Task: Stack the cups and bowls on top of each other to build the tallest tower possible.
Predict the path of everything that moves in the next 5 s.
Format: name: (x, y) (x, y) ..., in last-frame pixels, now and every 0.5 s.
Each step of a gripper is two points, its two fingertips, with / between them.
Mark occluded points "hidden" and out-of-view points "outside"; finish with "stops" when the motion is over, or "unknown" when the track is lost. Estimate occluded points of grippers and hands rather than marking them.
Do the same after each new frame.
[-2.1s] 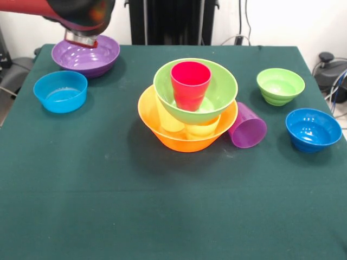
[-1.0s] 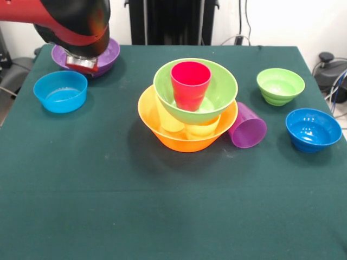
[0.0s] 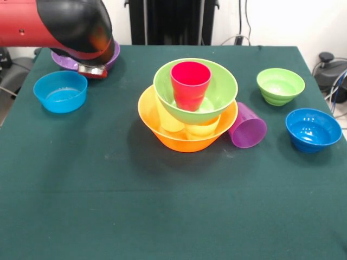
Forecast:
robot gripper: (98, 74)/(94, 51) (102, 75)/(98, 52) (100, 74)/(97, 52) (99, 75)/(97, 53) (100, 75)/(97, 53) (99, 75)/(97, 53) (98, 74)/(96, 52) (95, 69)/(95, 45) (90, 61)/(94, 36) (93, 49)/(95, 39) (90, 46)/(92, 38)

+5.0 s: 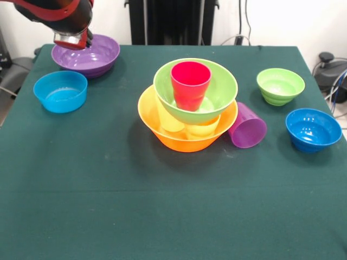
robot gripper: (89, 45)/(92, 38) (92, 59)/(98, 32) (97, 65)/(101, 39) (94, 69)/(97, 44) (95, 73)/(98, 47) (93, 75)/(96, 50) (93, 82)/(96, 57) (92, 84)/(95, 59) (91, 80)/(93, 56) (89, 77)/(92, 55) (90, 75)/(92, 57)

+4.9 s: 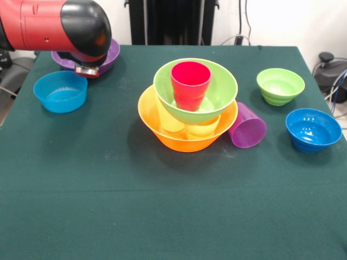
large purple bowl: (86, 56) (99, 46) (101, 48) (104, 45) (106, 39) (107, 36) (111, 37) (117, 42) (128, 45) (151, 45) (159, 57)
robot gripper: (89, 77)/(92, 55) (90, 69)/(92, 62) (92, 71)/(94, 64) (92, 68)/(94, 60) (89, 63)/(91, 54) (87, 61)/(90, 49) (87, 61)/(90, 47) (88, 65)/(92, 48) (97, 67)/(101, 46) (110, 64)/(119, 45) (111, 73)/(125, 60)

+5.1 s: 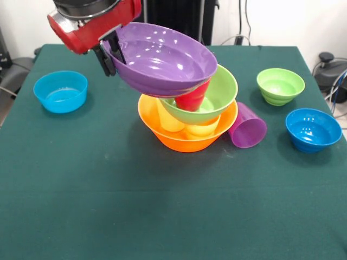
large purple bowl: (159, 60) (166, 53) (185, 23) (197, 16) (206, 16) (211, 40) (215, 51) (217, 45) (217, 34) (217, 33) (211, 33)
robot gripper: (111, 75)/(125, 64) (118, 70)/(131, 61) (136, 44)/(148, 33) (148, 37)/(160, 25) (157, 39)/(169, 27) (163, 64)/(174, 53) (169, 76)/(179, 67) (172, 69)/(183, 60) (171, 56)/(181, 45) (170, 55)/(181, 44) (164, 54)/(175, 44)

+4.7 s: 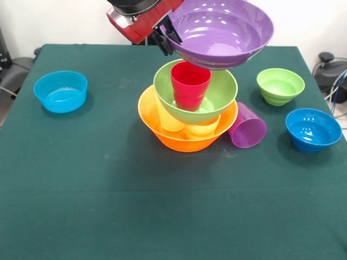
large purple bowl: (217, 33) (207, 33) (190, 34) (190, 44) (190, 54) (193, 53) (194, 54) (194, 58) (192, 63) stops
robot gripper: (170, 55)/(181, 44) (160, 54)/(171, 44) (143, 54)/(155, 44) (143, 64)/(155, 55) (144, 73)/(156, 64) (148, 72)/(159, 64) (150, 75)/(161, 67) (151, 79)/(161, 72) (148, 83)/(159, 76) stops

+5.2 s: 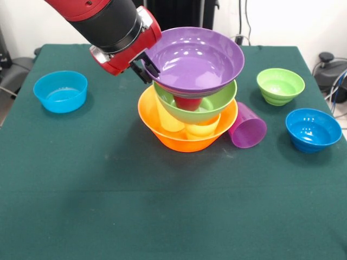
large purple bowl: (192, 62) (192, 62) (192, 62) (192, 63) (189, 66) (189, 66) (183, 75) (184, 84) (190, 86) (192, 74) (198, 75)
large green bowl: (195, 91) (195, 91) (195, 91) (195, 92) (193, 93) (193, 93) (189, 99) (188, 104) (185, 105) stops
red cup: (189, 87) (189, 87) (189, 87) (189, 87) (187, 90) (187, 90) (185, 96) hidden hidden (190, 103) (192, 103)
robot gripper: (149, 83)/(159, 76) (149, 83)/(159, 76) (149, 83)/(159, 76) (149, 84)/(159, 77) (145, 89)/(156, 82) (146, 90)/(156, 83) (137, 101)/(164, 80) (136, 103)/(161, 85) (144, 97)/(158, 90) (151, 98)/(161, 89) (156, 98)/(166, 90)

